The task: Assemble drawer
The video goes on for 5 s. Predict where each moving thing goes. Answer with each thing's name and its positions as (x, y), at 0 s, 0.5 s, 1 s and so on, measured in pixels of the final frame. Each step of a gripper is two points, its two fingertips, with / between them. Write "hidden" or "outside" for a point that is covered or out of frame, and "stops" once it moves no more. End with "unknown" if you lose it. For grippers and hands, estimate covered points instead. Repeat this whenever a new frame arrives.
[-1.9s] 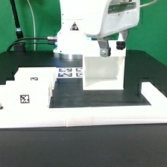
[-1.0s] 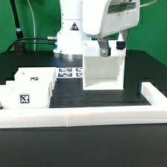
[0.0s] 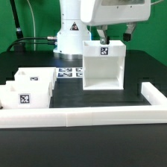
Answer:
white drawer housing: (104, 65) (104, 65) (104, 65) (104, 65) (104, 65) (102, 65) (102, 65) (100, 70) (102, 79) (103, 79) (108, 77)
gripper: (107, 43)/(125, 41) (104, 38)/(127, 38) (106, 39)/(130, 39) (107, 43)/(131, 42) (108, 48)/(131, 47) (118, 48)/(121, 47) (119, 47)/(120, 47) (118, 50)/(119, 50) (123, 58)/(124, 58) (124, 58)/(126, 58) (131, 59)/(133, 59)

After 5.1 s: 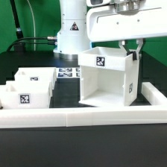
white drawer housing: (109, 77) (115, 75) (122, 74) (124, 75) (128, 79) (132, 81) (136, 83) stops
gripper: (132, 59)/(134, 59) (135, 57)/(136, 57) (132, 57)/(133, 57) (136, 60)/(137, 60) (140, 63)/(141, 63) (144, 66)/(145, 66) (146, 68)/(147, 68) (143, 66)/(153, 70) (140, 65)/(156, 69) (125, 44)/(145, 43) (113, 46)/(141, 43)

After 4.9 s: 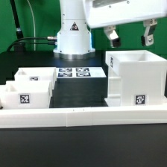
gripper: (119, 46)/(144, 44) (105, 45)/(136, 40) (87, 45)/(118, 41) (62, 52)/(92, 50) (54, 58)/(83, 56) (41, 74)/(69, 72) (39, 75)/(68, 74) (30, 85)/(58, 83) (34, 95)/(61, 93) (40, 95)/(56, 95) (48, 95)/(49, 95)

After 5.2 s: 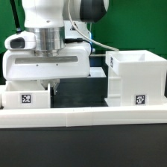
white drawer with knob: (27, 96) (37, 90) (43, 89) (48, 88) (57, 91) (61, 92) (72, 92) (76, 94) (81, 94) (81, 94) (91, 96)
gripper: (48, 95)/(49, 95) (57, 88)/(58, 88) (59, 87)/(61, 87) (59, 86)/(60, 85) (58, 87)/(59, 87) (57, 87)/(58, 87) (60, 88)/(60, 88) (67, 91)/(67, 90) (70, 91)/(70, 91) (71, 91)/(71, 91) (80, 93)/(80, 92)

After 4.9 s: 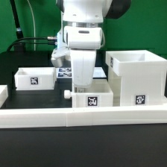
white drawer with knob: (91, 96) (93, 97) (95, 97) (96, 98) (97, 98) (98, 98) (98, 98) (99, 99) (100, 98) (104, 98) (106, 99)
gripper: (80, 93)/(80, 92) (80, 93)/(80, 92) (82, 94)/(82, 93) (84, 94)/(84, 94) (87, 93)/(87, 93) (88, 94)/(88, 94) (85, 94)/(85, 94) (88, 95)/(88, 94) (88, 95)/(88, 94) (89, 95)/(89, 94) (92, 95)/(91, 94)

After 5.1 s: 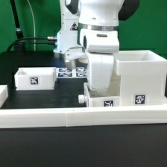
white drawer with knob: (106, 99) (106, 99) (106, 99) (106, 99) (106, 99) (106, 99) (108, 99) (118, 98) (131, 97) stops
gripper: (91, 95)/(91, 94) (93, 90)/(90, 81) (77, 81)/(76, 72) (68, 86)/(66, 76) (53, 91)/(53, 81) (69, 99)/(67, 88) (74, 99)/(70, 88) (84, 98)/(81, 86) (99, 98)/(94, 86) (88, 93)/(86, 81) (73, 81)/(73, 71)

